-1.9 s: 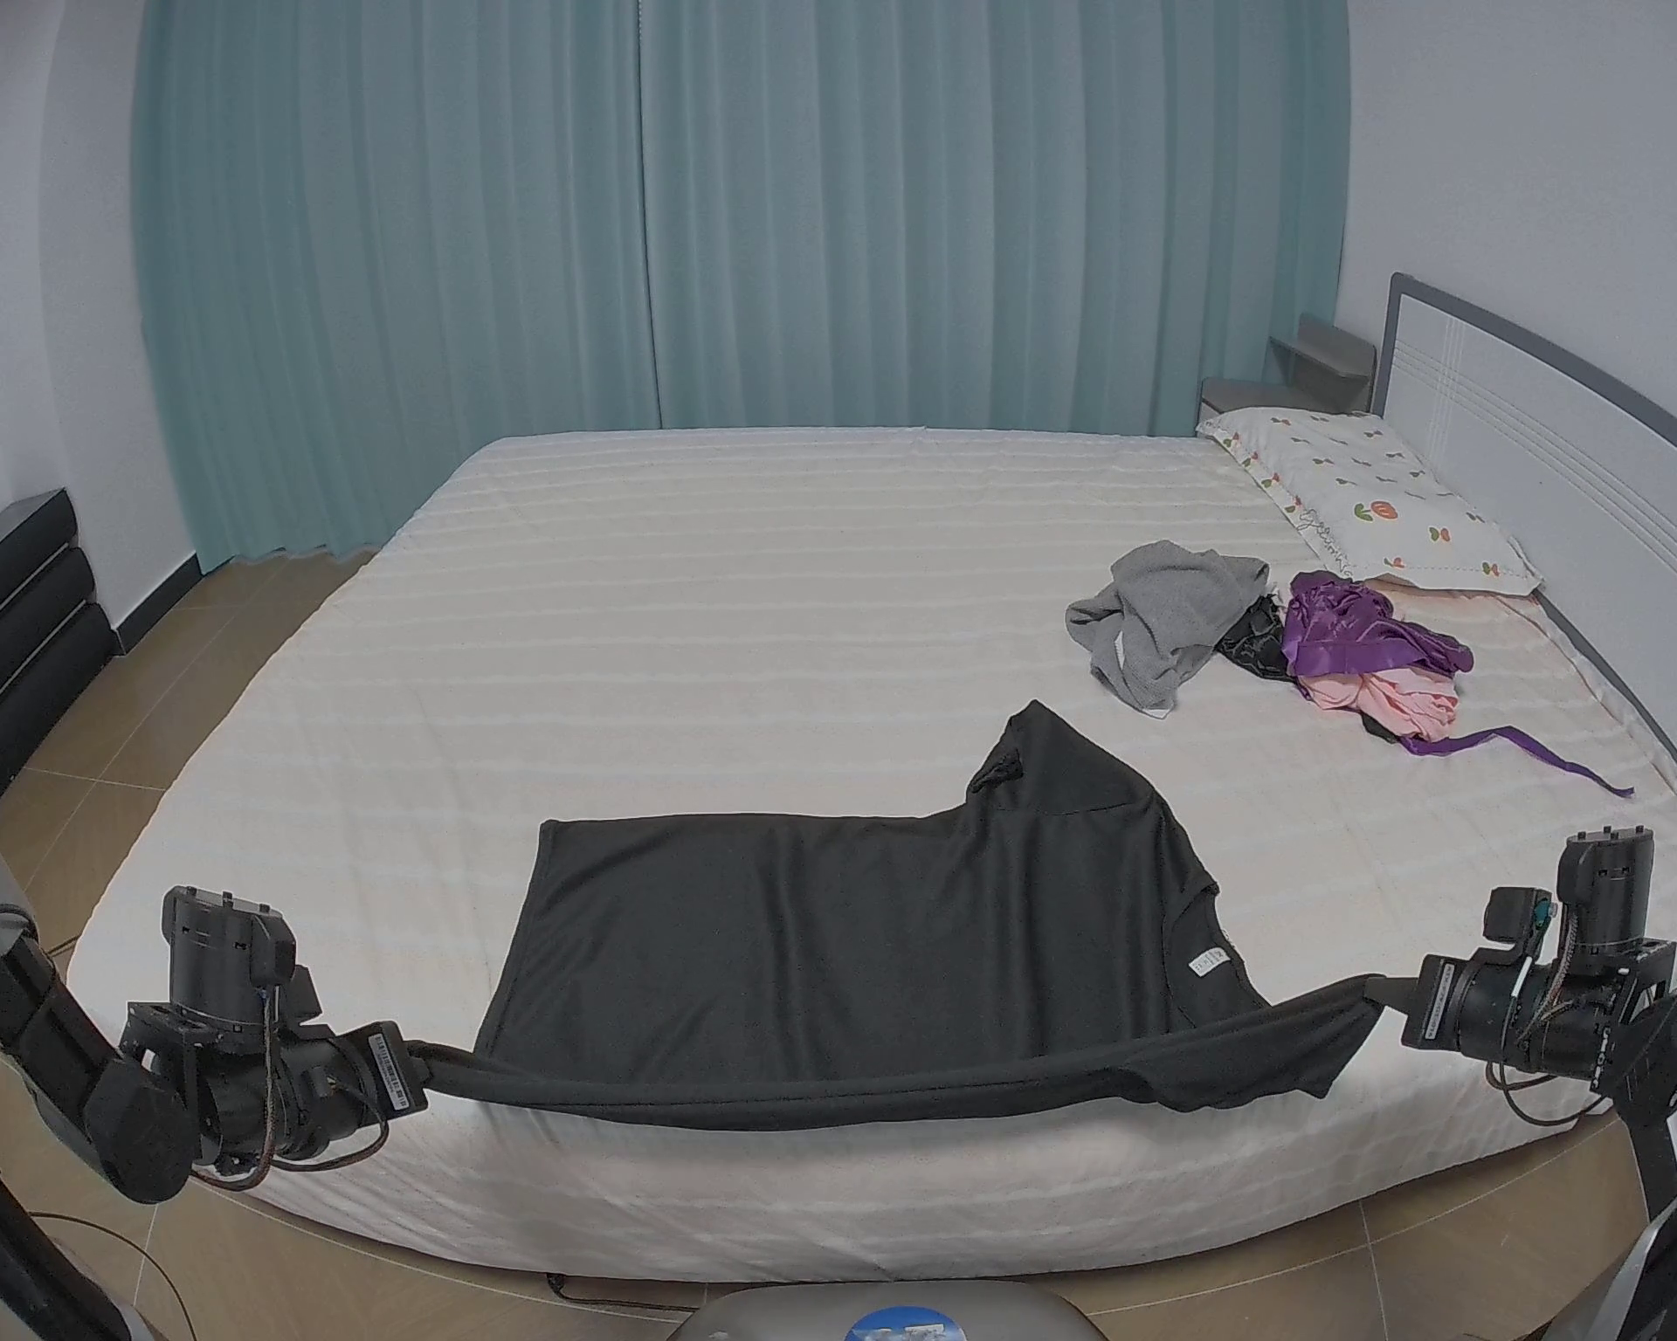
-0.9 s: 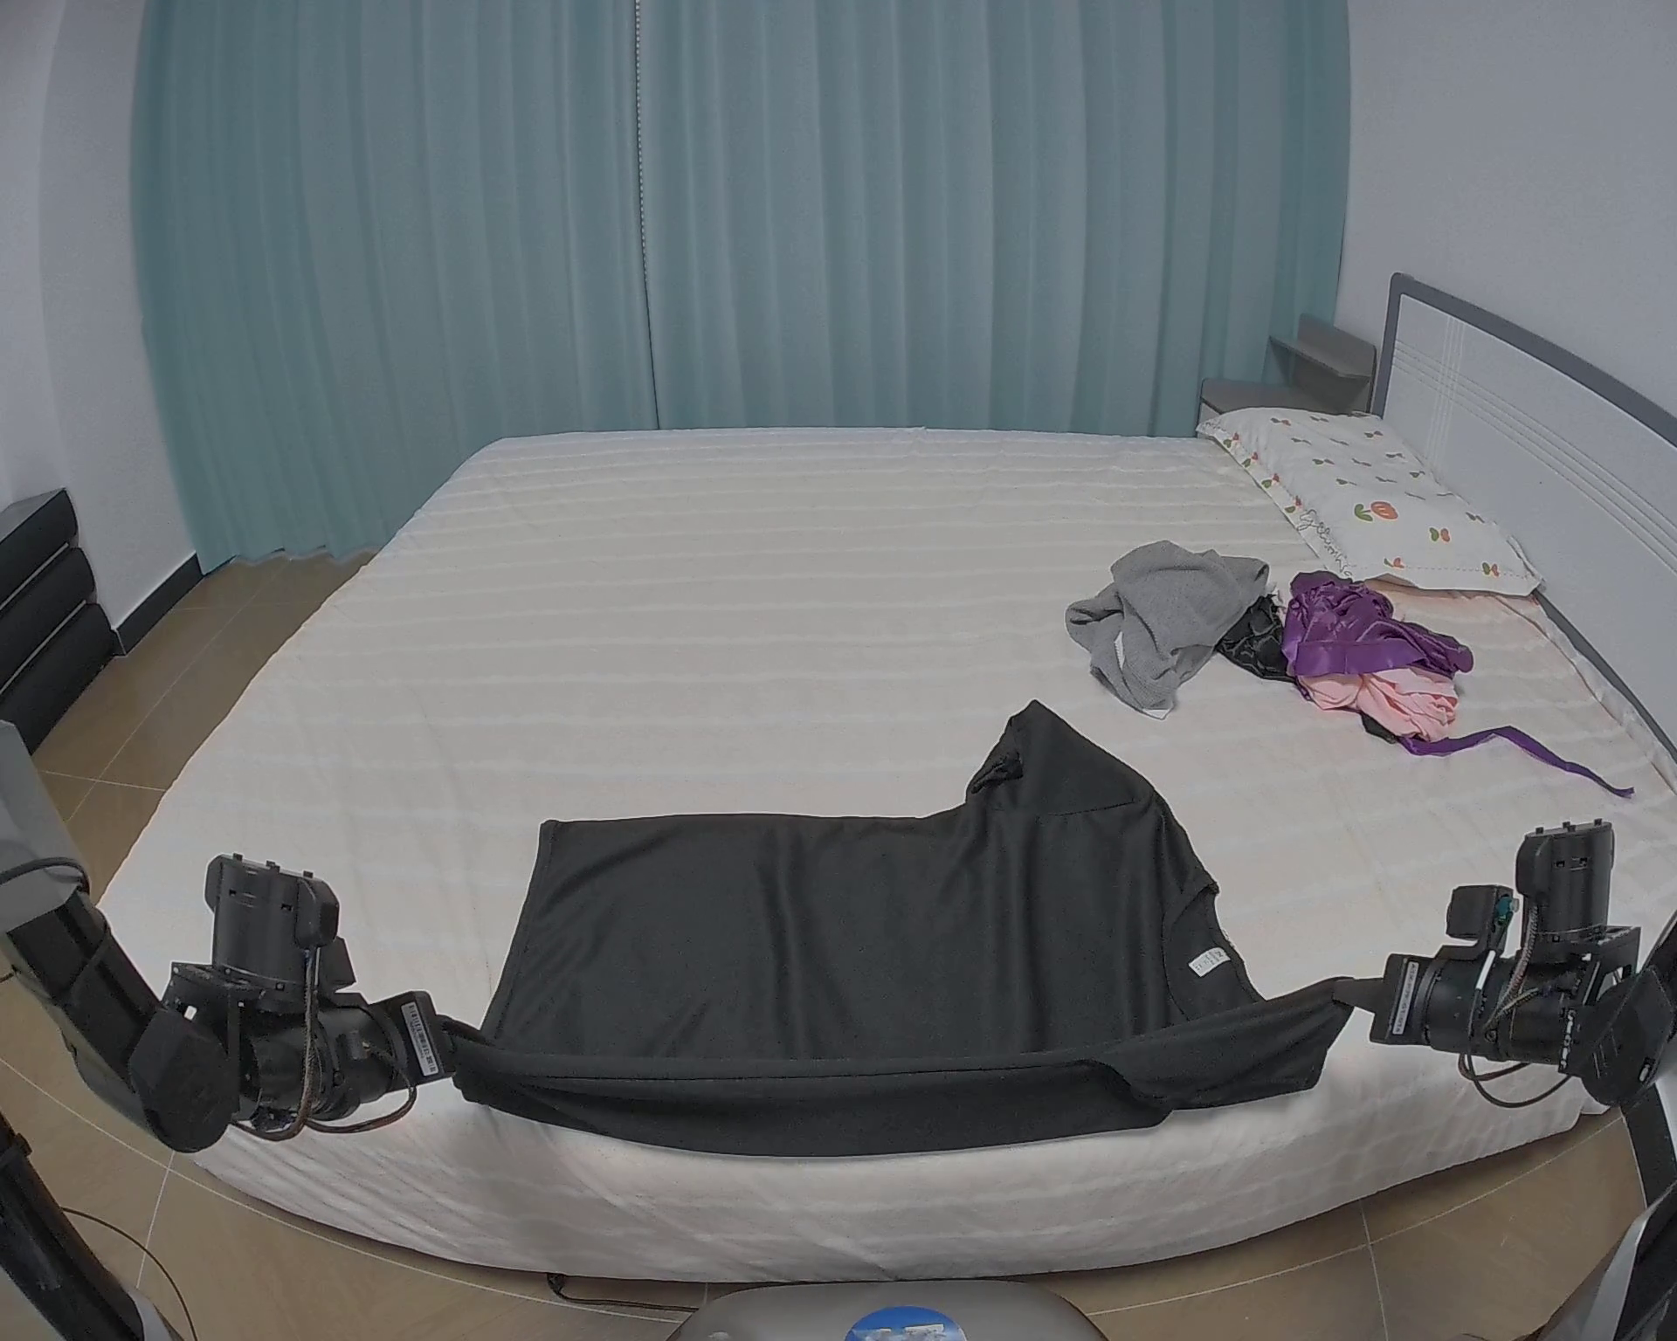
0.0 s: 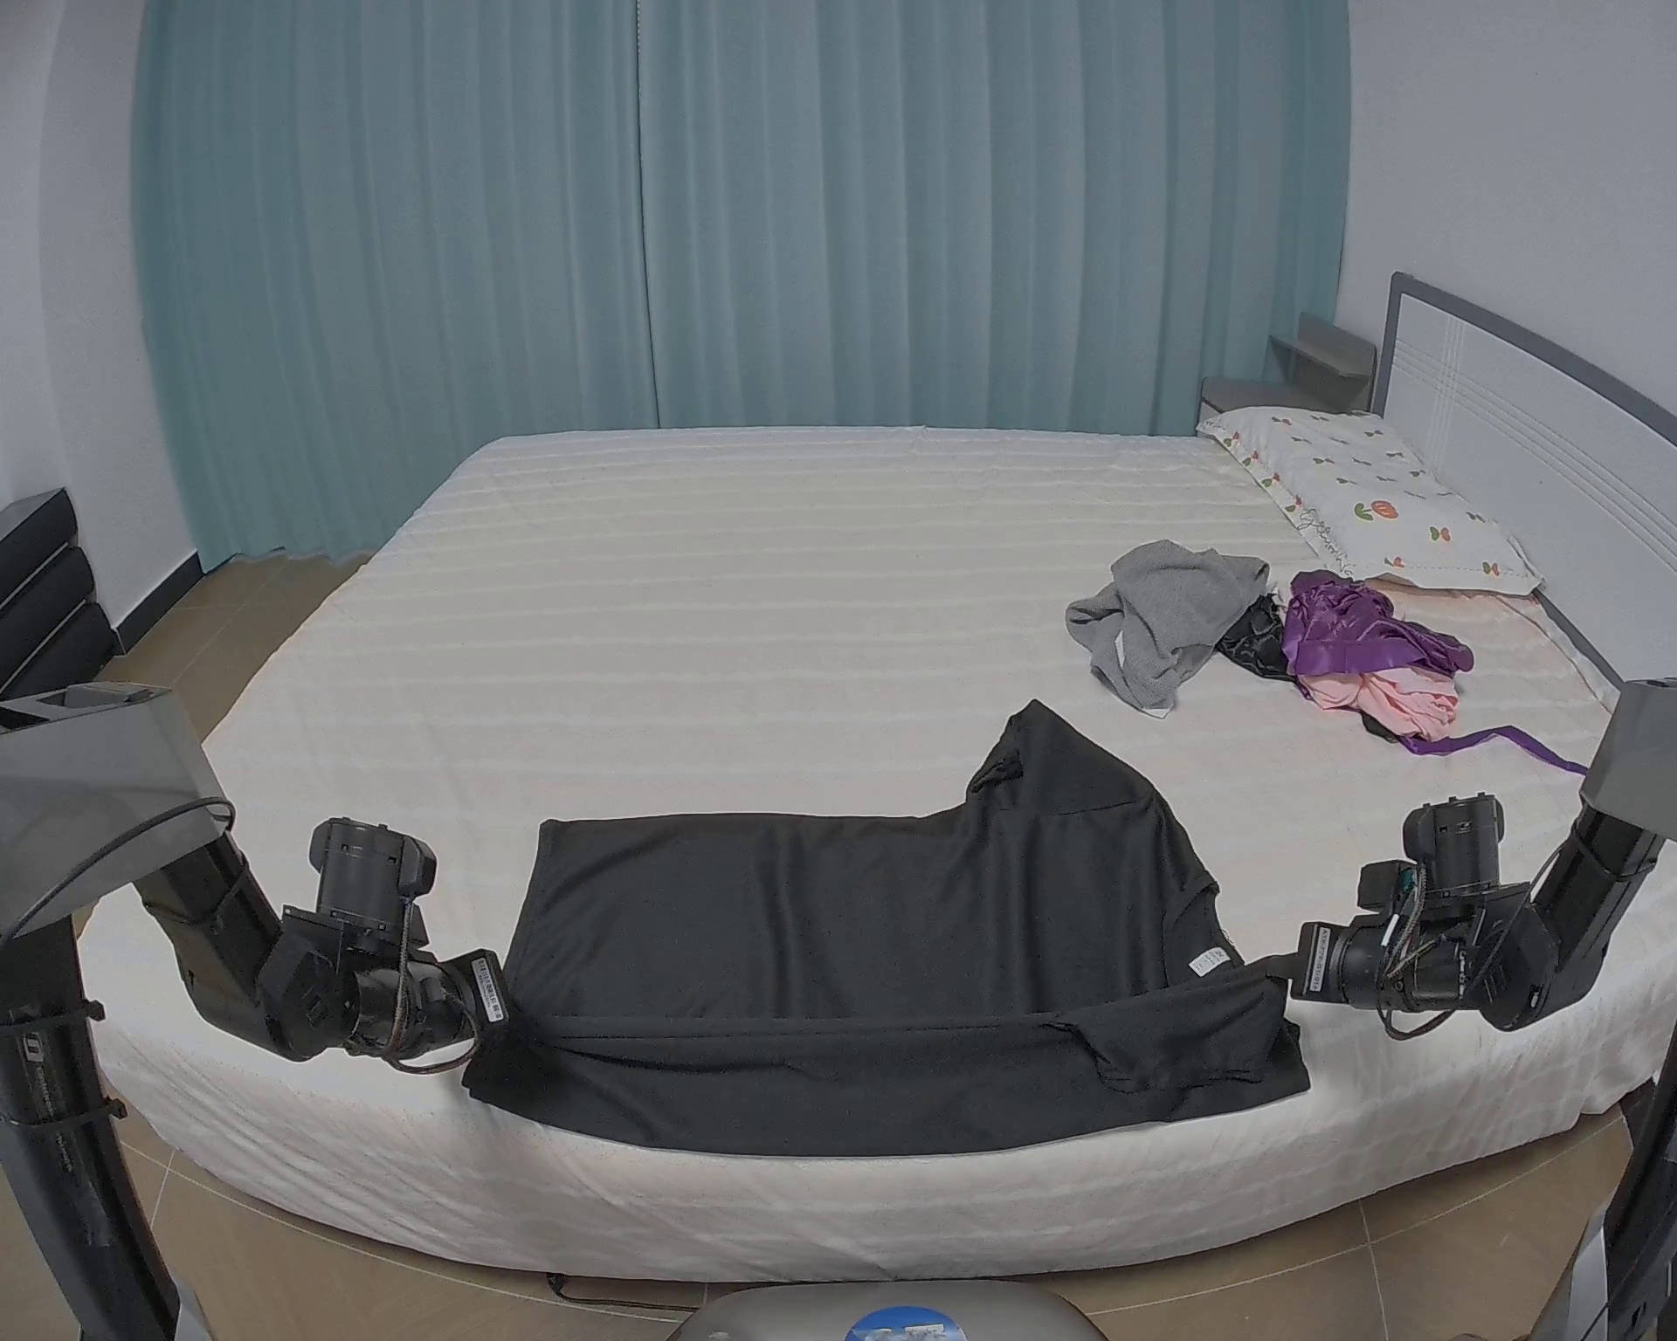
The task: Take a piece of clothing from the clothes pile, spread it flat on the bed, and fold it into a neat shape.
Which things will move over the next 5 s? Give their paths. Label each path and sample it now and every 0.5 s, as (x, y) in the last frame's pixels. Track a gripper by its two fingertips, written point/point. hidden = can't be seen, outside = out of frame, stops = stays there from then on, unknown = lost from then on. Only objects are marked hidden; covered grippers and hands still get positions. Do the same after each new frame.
robot's left gripper: (487, 1012)/(494, 1010) (501, 1020)/(523, 1012) (470, 1042)/(559, 986) (458, 1068)/(536, 992) (461, 1090)/(536, 1011) (473, 1029)/(546, 949) (494, 1002)/(561, 951) (495, 961)/(500, 957) stops
robot's right gripper: (1274, 968)/(1279, 969) (1244, 975)/(1254, 976) (1209, 946)/(1287, 989) (1189, 979)/(1265, 1029) (1190, 997)/(1270, 1044) (1194, 998)/(1273, 1046) (1194, 998)/(1273, 1045) (1197, 972)/(1276, 1017) (1188, 968)/(1269, 987) (1166, 948)/(1241, 960) (1196, 973)/(1214, 975)

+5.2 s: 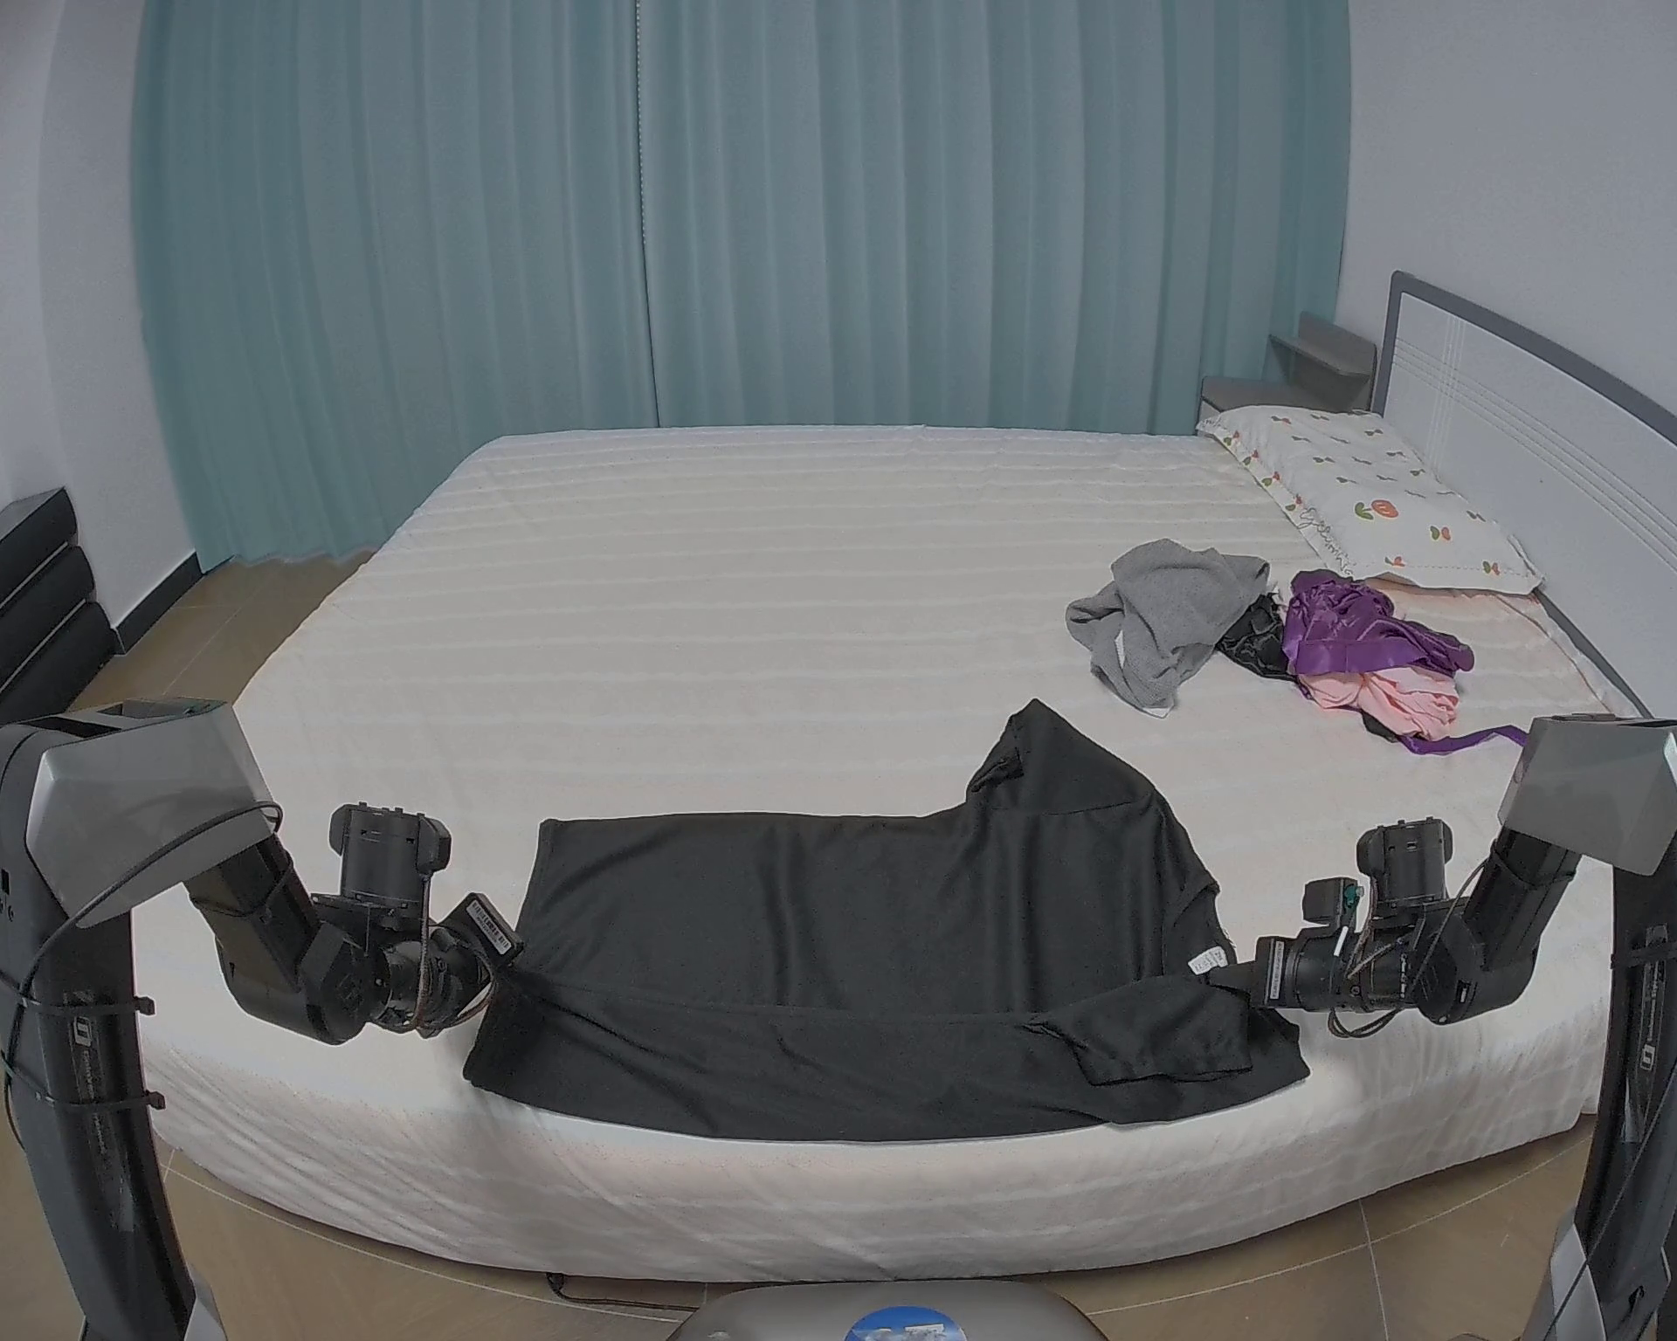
robot's left gripper: (499, 965)/(504, 960) (498, 963)/(502, 959) (488, 966)/(493, 962) (482, 963)/(486, 959) (457, 994)/(463, 990) (427, 1020)/(432, 1017) (413, 1038)/(419, 1036) (431, 1002)/(437, 999) (468, 983)/(474, 980) (494, 989)/(499, 986) (505, 998)/(511, 996)
robot's right gripper: (1212, 978)/(1216, 979) (1230, 962)/(1234, 963) (1265, 949)/(1268, 950) (1267, 935)/(1270, 936) (1331, 943)/(1333, 944) (1345, 973)/(1348, 974) (1350, 994)/(1352, 994) (1337, 963)/(1340, 964) (1299, 947)/(1302, 948) (1268, 948)/(1272, 949) (1245, 962)/(1249, 962)

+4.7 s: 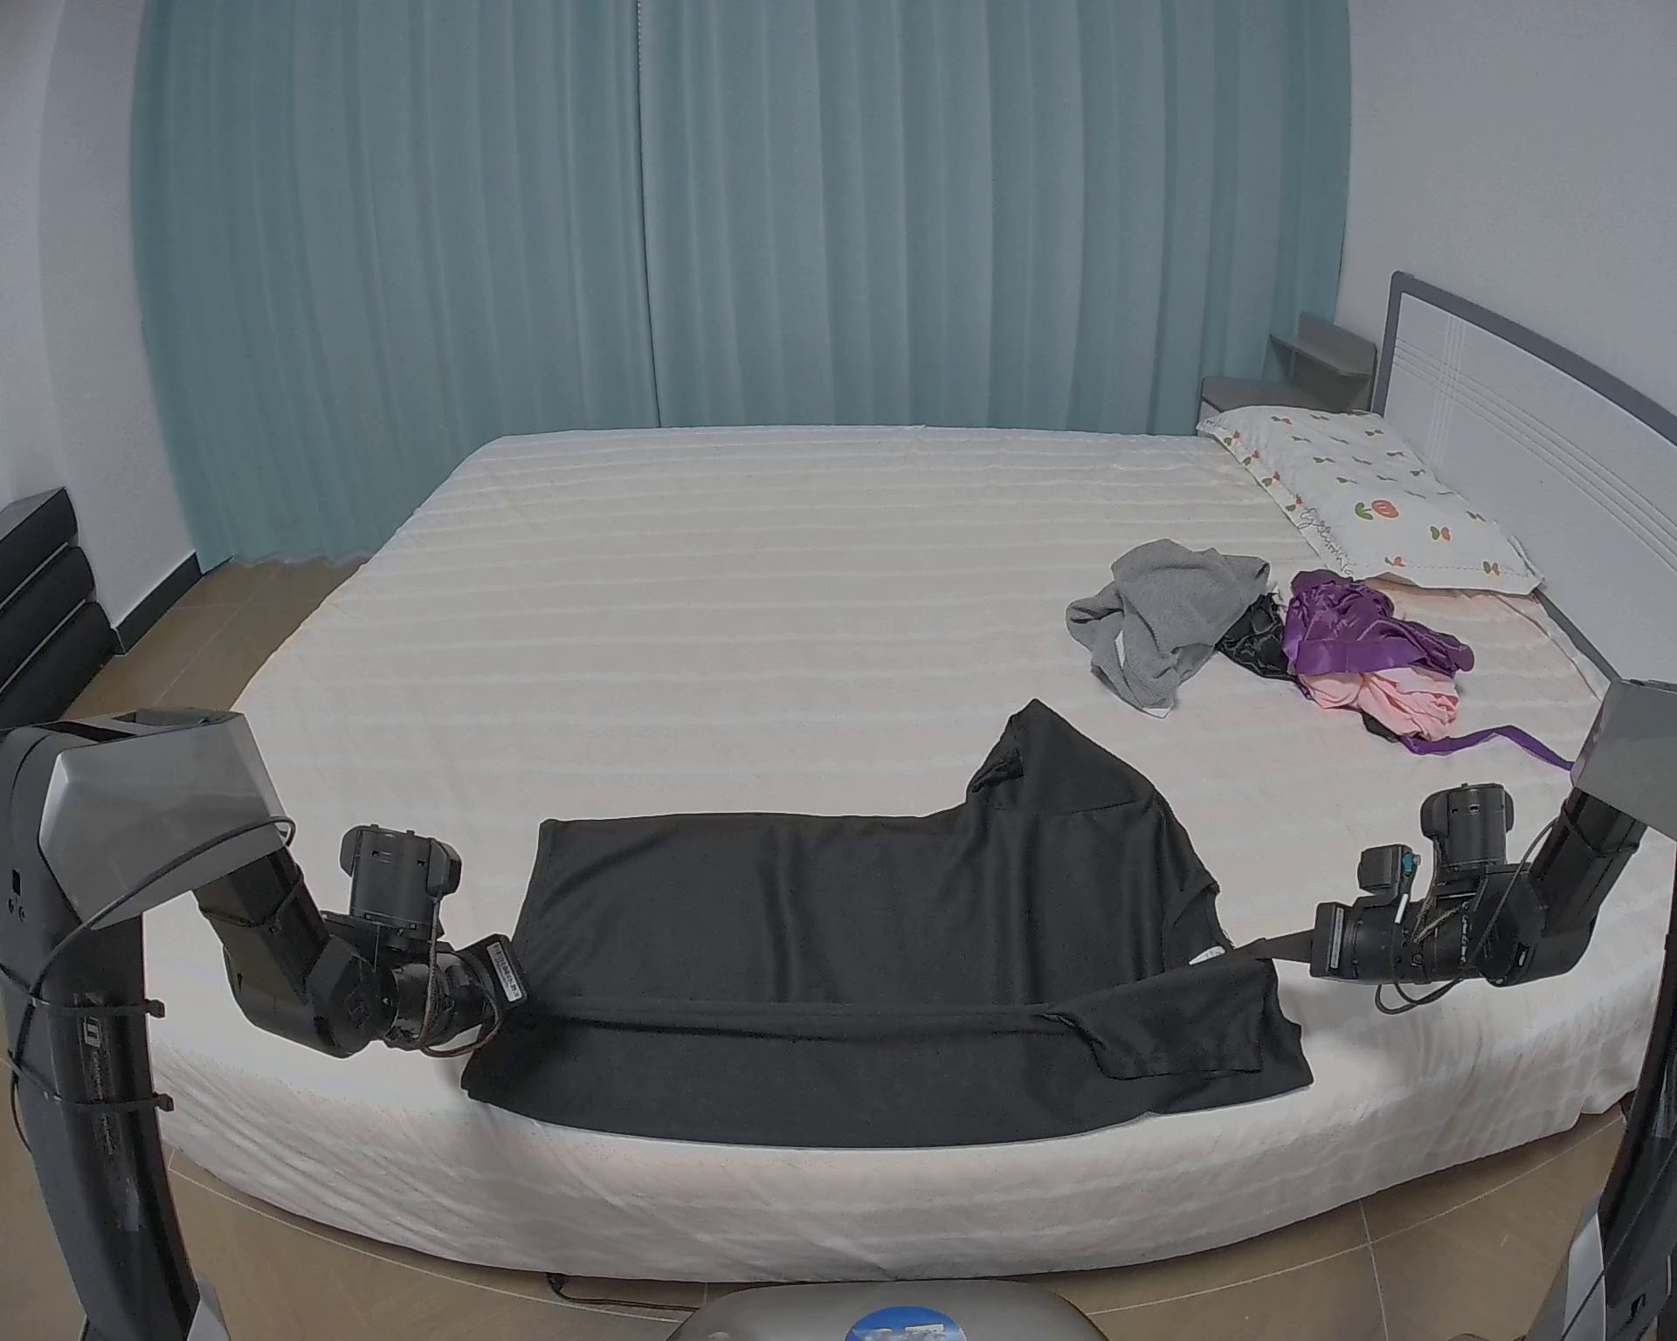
black T-shirt: (901, 961) (901, 969) (901, 976) (901, 995) (899, 1046) stops
robot's left gripper: (500, 994)/(506, 991) (481, 1011)/(537, 986) (448, 1007)/(530, 947) (436, 990)/(511, 917) (440, 998)/(514, 925) (469, 906)/(540, 834) (510, 864)/(582, 808) (515, 907)/(587, 853) (542, 890)/(553, 882) (535, 884)/(539, 881) (526, 885)/(530, 882)
robot's right gripper: (1259, 951)/(1263, 952) (1229, 962)/(1254, 967) (1235, 914)/(1292, 951) (1255, 915)/(1307, 974) (1240, 956)/(1294, 1011) (1230, 969)/(1290, 1023) (1215, 979)/(1279, 1029) (1208, 996)/(1274, 1045) (1210, 992)/(1276, 1041) (1157, 882)/(1227, 932) (1102, 806)/(1176, 850)

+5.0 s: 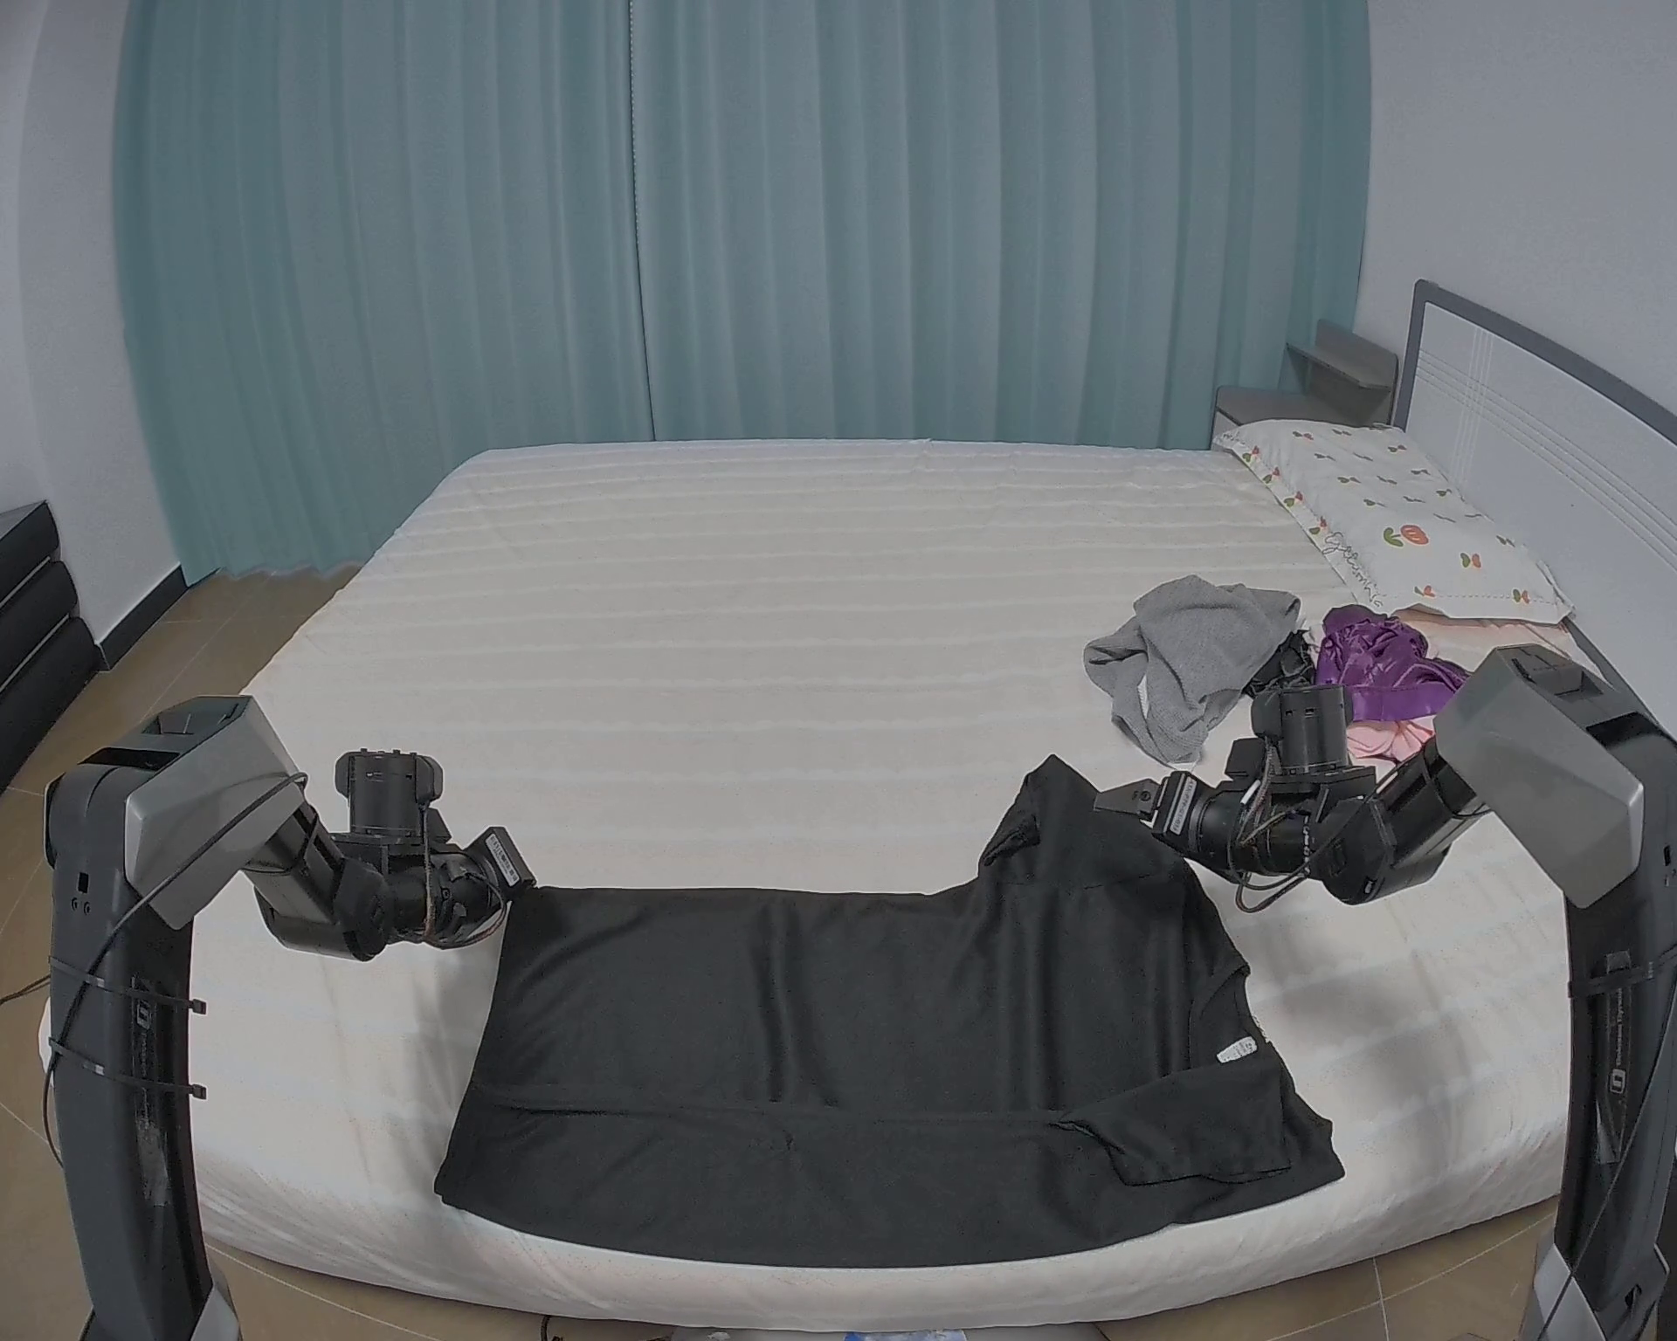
robot's left gripper: (526, 885)/(530, 882) (526, 889)/(530, 885) (526, 890)/(530, 886) (516, 881)/(521, 877) (487, 854)/(492, 850) (477, 838)/(481, 835) (475, 831)/(479, 827) (474, 827)/(478, 823) (476, 825)/(480, 821) (484, 835)/(488, 831) (475, 868)/(480, 865)
robot's right gripper: (1102, 806)/(1176, 850) (1121, 802)/(1194, 838) (1127, 831)/(1177, 854) (1161, 834)/(1165, 836) (1184, 811)/(1187, 813) (1203, 794)/(1207, 796) (1219, 783)/(1223, 786) (1214, 787)/(1217, 790) (1222, 793)/(1226, 795) (1223, 814)/(1227, 816) (1234, 849)/(1237, 852)

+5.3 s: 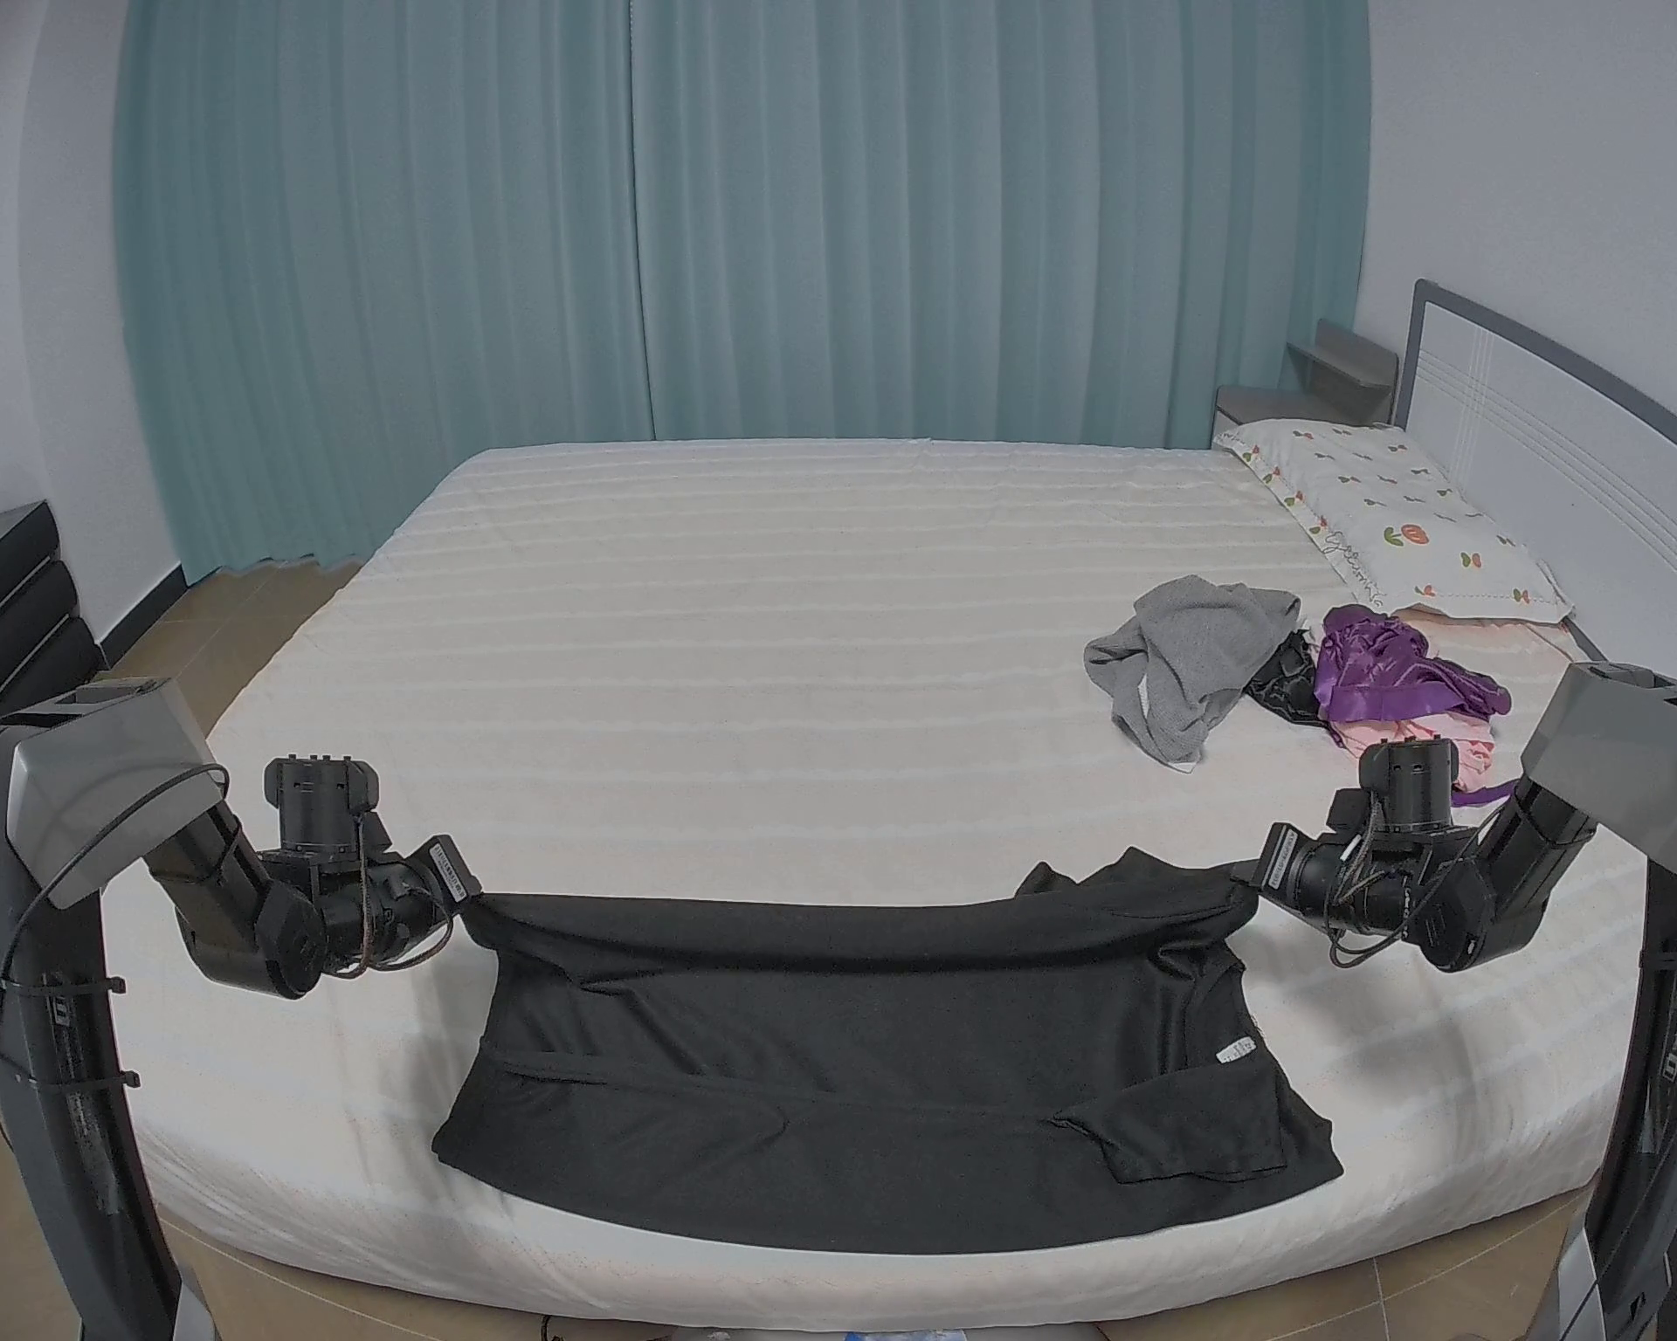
black T-shirt: (891, 1058) (894, 1079) (897, 1092) (899, 1100) stops
robot's left gripper: (470, 891)/(475, 887) (460, 919)/(465, 916) (448, 956)/(454, 954) (448, 995)/(453, 993) (442, 1012)/(447, 1010) (432, 1058)/(479, 1042) (418, 998)/(497, 953) (465, 979)/(547, 933) (503, 978)/(508, 975) (472, 954)/(476, 950) (461, 943)/(465, 939)
robot's right gripper: (1240, 872)/(1244, 875) (1246, 920)/(1251, 922) (1262, 960)/(1266, 962) (1265, 989)/(1269, 990) (1272, 1009)/(1277, 1010) (1236, 1063)/(1295, 1063) (1239, 973)/(1310, 997) (1198, 972)/(1273, 1016) (1209, 967)/(1281, 1014) (1212, 965)/(1282, 1013) (1194, 943)/(1264, 994)

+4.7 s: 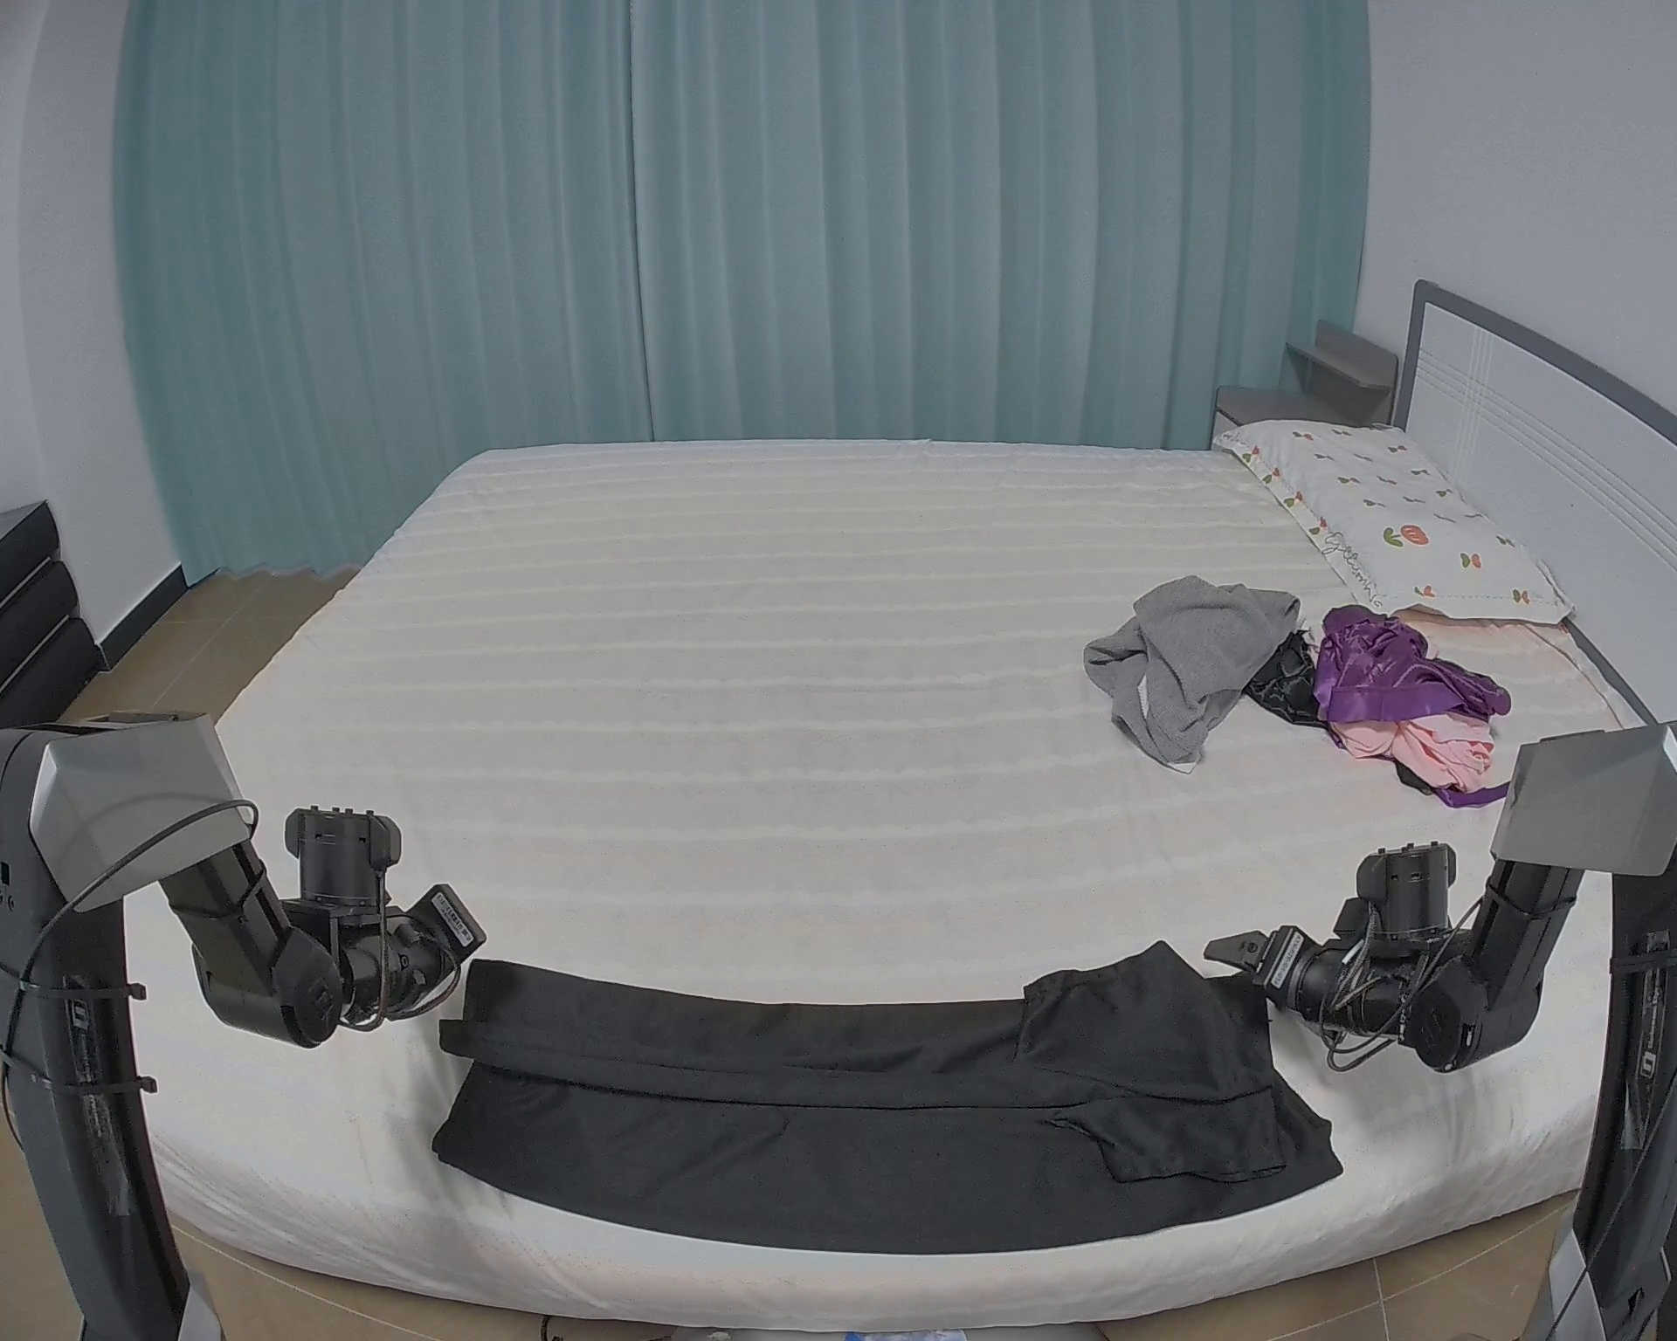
black T-shirt: (894, 1105) (894, 1105) (895, 1105) (896, 1105) (896, 1071) (896, 1034) stops
robot's left gripper: (465, 945)/(469, 941) (461, 945)/(465, 942) (464, 949)/(468, 946) (462, 951)/(466, 947) (453, 1019)/(457, 1015) (449, 1080)/(453, 1076) (447, 1097)/(453, 1090) (434, 1127)/(508, 1055) (443, 1074)/(523, 1018) (475, 1067)/(480, 1063) (473, 1076)/(478, 1073)
robot's right gripper: (1210, 953)/(1278, 1003) (1184, 937)/(1253, 984) (1237, 935)/(1240, 938) (1227, 924)/(1275, 963) (1242, 966)/(1303, 1029) (1230, 1030)/(1292, 1089) (1230, 1040)/(1292, 1098) (1227, 1045)/(1289, 1102) (1233, 1041)/(1294, 1100) (1229, 1054)/(1295, 1113) (1206, 1077)/(1280, 1130)

